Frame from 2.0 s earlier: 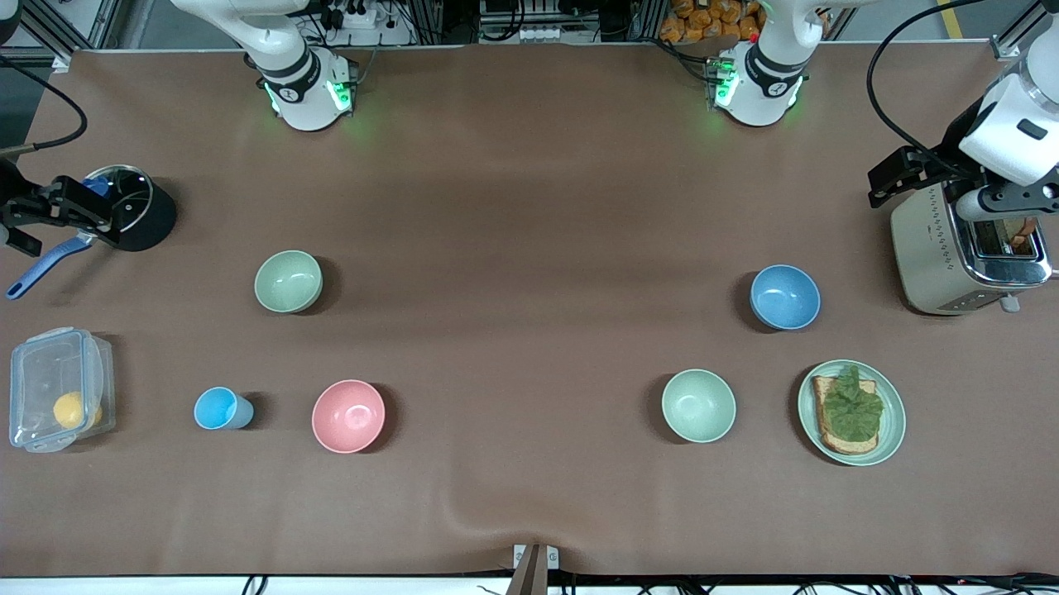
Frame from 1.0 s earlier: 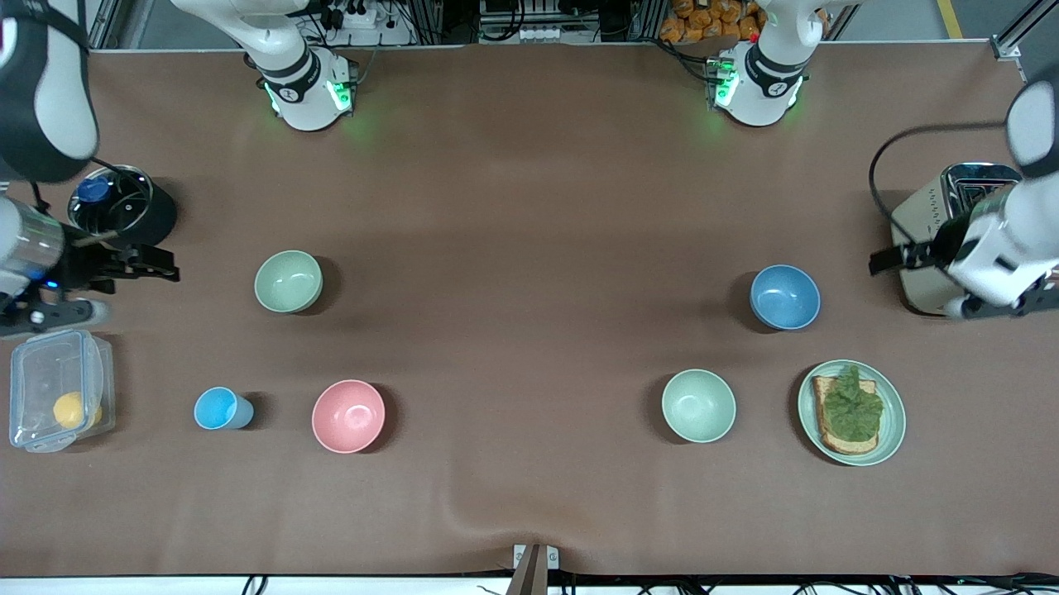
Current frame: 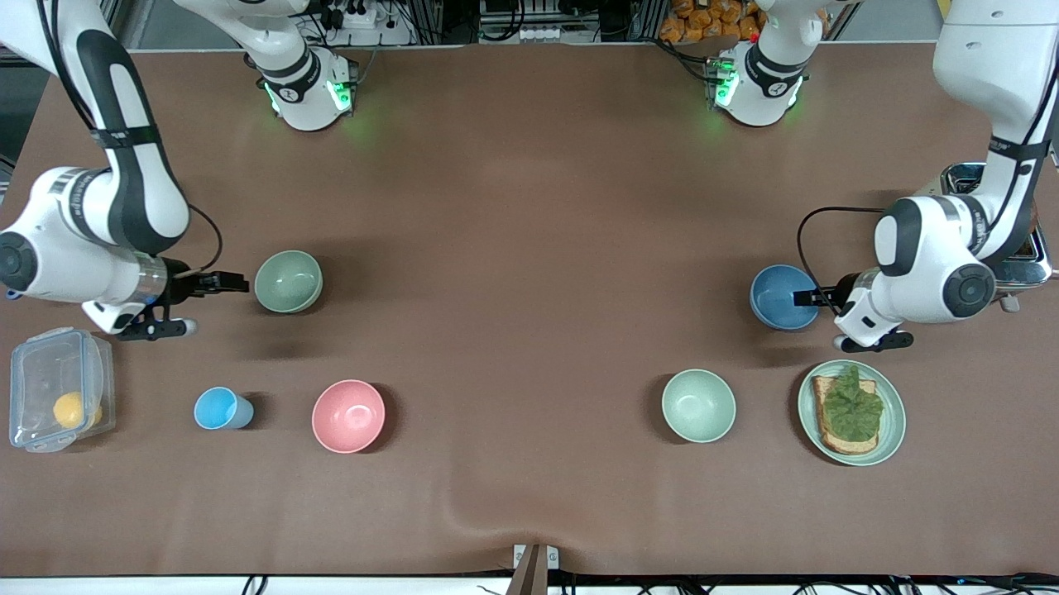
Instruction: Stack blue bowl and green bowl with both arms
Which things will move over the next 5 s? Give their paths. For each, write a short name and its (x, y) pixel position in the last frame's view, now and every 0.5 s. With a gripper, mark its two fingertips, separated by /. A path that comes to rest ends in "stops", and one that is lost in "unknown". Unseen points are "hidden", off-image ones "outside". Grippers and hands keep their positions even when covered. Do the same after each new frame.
green bowl: (288, 281) (288, 281) (288, 281) (293, 284) (293, 280) (321, 282) (409, 272) (451, 269) (492, 266) (530, 263) (530, 263)
blue bowl: (784, 297) (784, 297) (784, 297) (784, 303) (797, 304) (786, 305) (761, 309) (743, 308) (725, 307) (706, 305) (674, 300)
robot's left gripper: (798, 299)/(838, 294) (798, 296)/(818, 294) (803, 300)/(817, 298) (811, 301)/(812, 301) (827, 301)/(829, 301) (822, 305)/(824, 305) (793, 308)/(796, 307) (765, 304)/(767, 304) (756, 303)/(758, 303) (740, 301)/(742, 301) (708, 296)/(710, 296)
robot's right gripper: (203, 292)/(245, 288) (236, 289)/(273, 286) (250, 288)/(274, 286) (262, 287)/(266, 287) (265, 281)/(267, 281) (285, 279)/(287, 279) (380, 263)/(381, 264) (456, 253)/(458, 254) (494, 247)/(496, 248) (505, 248)/(506, 249) (502, 247)/(512, 253)

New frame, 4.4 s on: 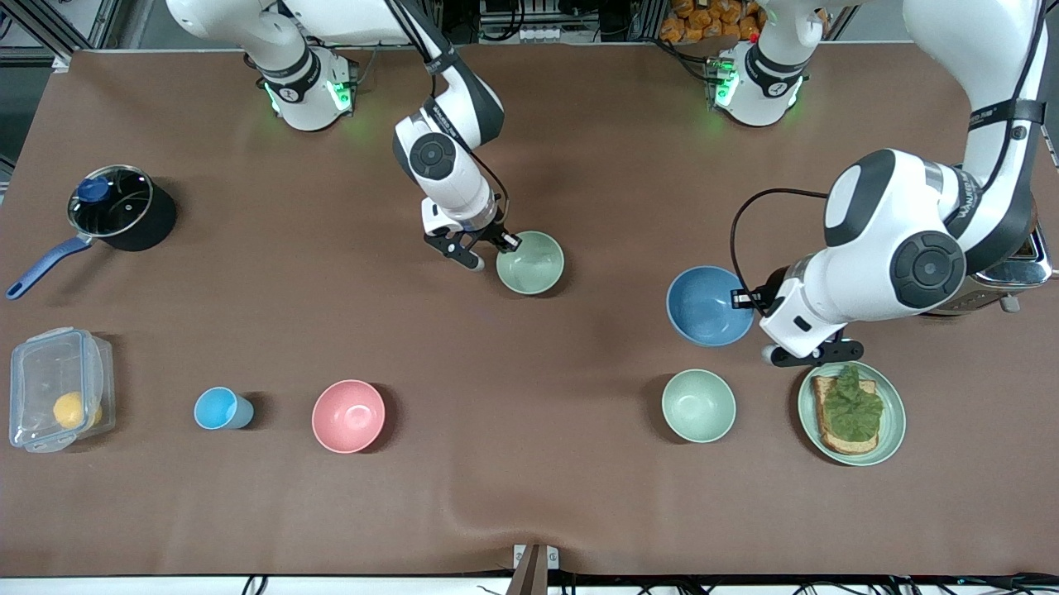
blue bowl: (710, 306) (677, 301) (645, 295) (611, 292) (572, 275) (557, 266) (542, 265) (536, 266) stops
robot's left gripper: (744, 302)/(746, 302) (709, 296)/(711, 296) (678, 289)/(681, 289) (646, 283)/(648, 283) (607, 265)/(609, 264) (590, 256)/(592, 255) (574, 256)/(576, 255) (565, 257)/(567, 256) (560, 254)/(562, 253) stops
robot's right gripper: (504, 248)/(506, 249) (503, 248)/(511, 252) (488, 239)/(519, 263) (464, 256)/(487, 291) (474, 261)/(490, 298) (487, 262)/(499, 300) stops

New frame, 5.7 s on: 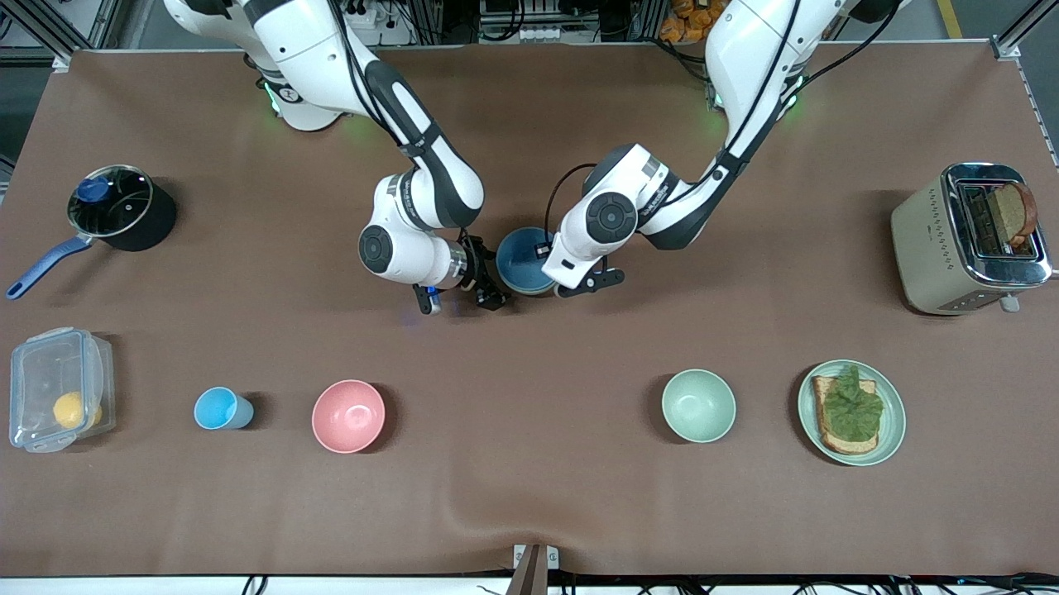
robot's left gripper: (556, 251)/(559, 250) (543, 260)/(572, 252) (564, 266)/(609, 252) (647, 263)/(697, 245) (732, 262)/(787, 245) (794, 254)/(853, 241) (843, 245)/(906, 235) (858, 231)/(923, 219) (861, 211)/(927, 200) (854, 205)/(919, 195) (852, 202)/(917, 191)
robot's right gripper: (495, 258)/(507, 295) (494, 258)/(507, 295) (466, 260)/(481, 297) (405, 264)/(426, 302) (323, 259)/(353, 295) (251, 261)/(290, 293) (172, 267)/(214, 297) (118, 240)/(167, 265) (102, 261)/(158, 271) (99, 255)/(156, 264) (92, 249)/(150, 257)

